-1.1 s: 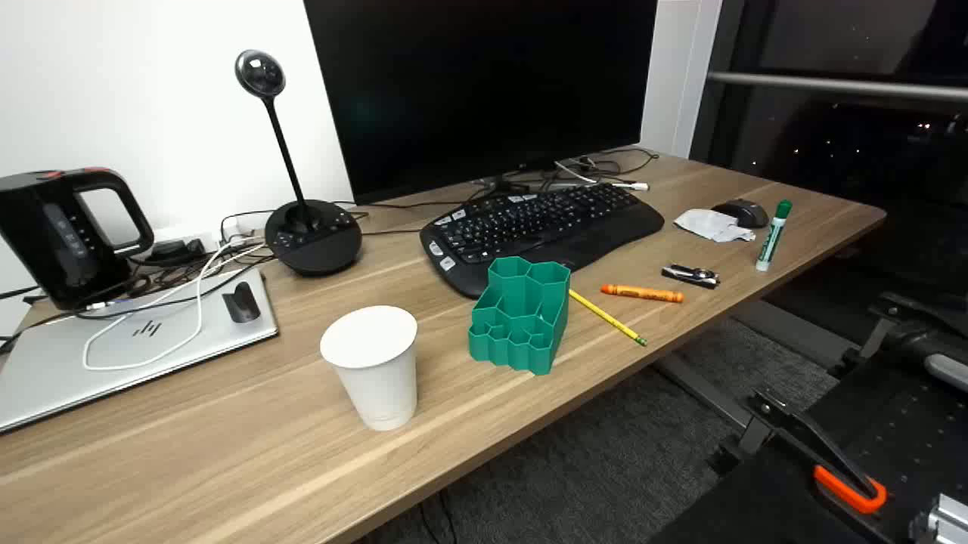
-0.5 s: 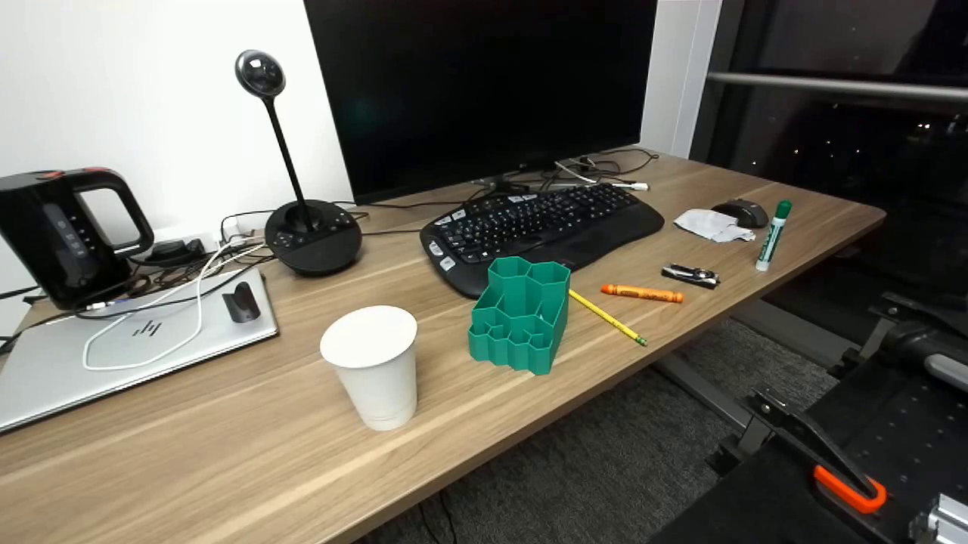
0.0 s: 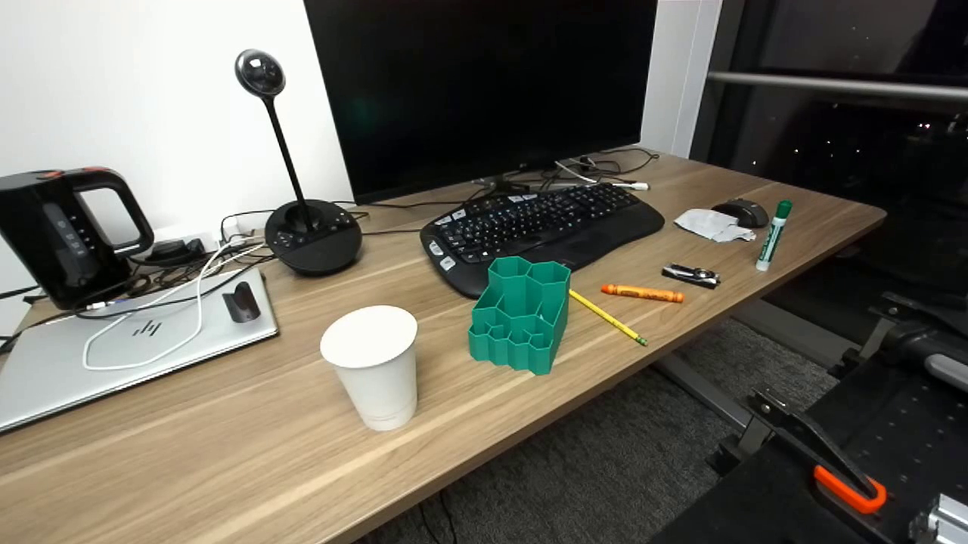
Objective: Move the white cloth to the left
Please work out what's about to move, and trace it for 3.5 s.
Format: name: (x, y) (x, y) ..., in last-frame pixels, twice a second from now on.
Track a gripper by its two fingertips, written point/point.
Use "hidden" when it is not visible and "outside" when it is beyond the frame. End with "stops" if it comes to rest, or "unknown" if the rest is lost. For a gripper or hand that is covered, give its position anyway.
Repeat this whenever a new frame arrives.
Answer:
white cloth: (712, 225) (712, 225) (712, 225) (712, 225) (712, 225) (712, 225) (700, 234) (688, 243)
gripper: outside (814, 72)/(764, 83) (744, 158)/(701, 166) (730, 196)/(690, 203) (717, 214)/(679, 222) (716, 225)/(678, 234) (713, 232)/(678, 240) (693, 252)/(660, 262)

